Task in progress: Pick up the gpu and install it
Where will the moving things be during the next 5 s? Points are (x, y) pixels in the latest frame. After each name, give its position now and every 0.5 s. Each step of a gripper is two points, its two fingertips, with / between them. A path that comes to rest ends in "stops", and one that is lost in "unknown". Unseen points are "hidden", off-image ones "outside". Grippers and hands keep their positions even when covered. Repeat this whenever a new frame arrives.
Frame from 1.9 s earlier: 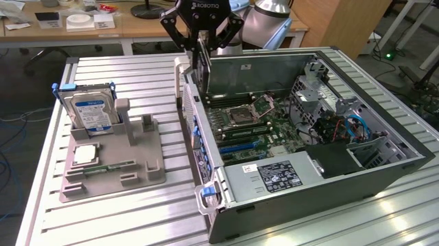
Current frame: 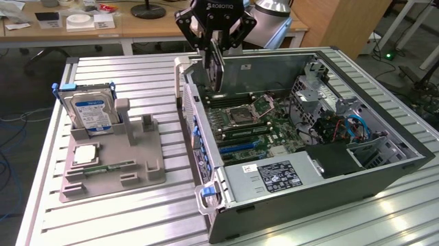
graphics card: (215, 63) (219, 63) (223, 62) (227, 62) (232, 62) (236, 61) (239, 61) (243, 61) (246, 60) (249, 60) (252, 60)
gripper: (215, 66)/(206, 67) (219, 66)/(209, 66) (222, 66)/(213, 66) (226, 65)/(217, 66) (232, 65)/(222, 65) (235, 65)/(226, 65) (238, 65)/(229, 65) (241, 65)/(232, 65) (243, 65)/(235, 65) (246, 64)/(237, 65) (249, 64)/(240, 65)

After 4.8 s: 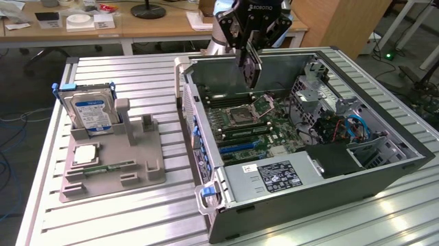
graphics card: (250, 60) (254, 60) (258, 60) (261, 60) (265, 59) (271, 59) (276, 58) (281, 58) stops
gripper: (248, 64)/(239, 65) (250, 64)/(241, 64) (253, 64)/(244, 64) (258, 64)/(249, 64) (263, 63)/(255, 63) (268, 63)/(260, 63) (273, 62)/(265, 63) (279, 62)/(271, 62) stops

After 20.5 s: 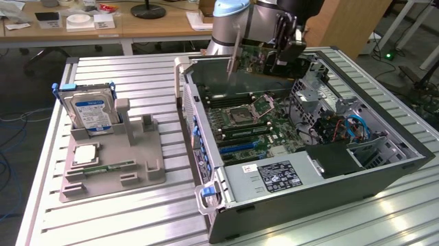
graphics card: (270, 61) (270, 62) (270, 62) (270, 63) (270, 63) (270, 64) (270, 65) (270, 66) (270, 67) stops

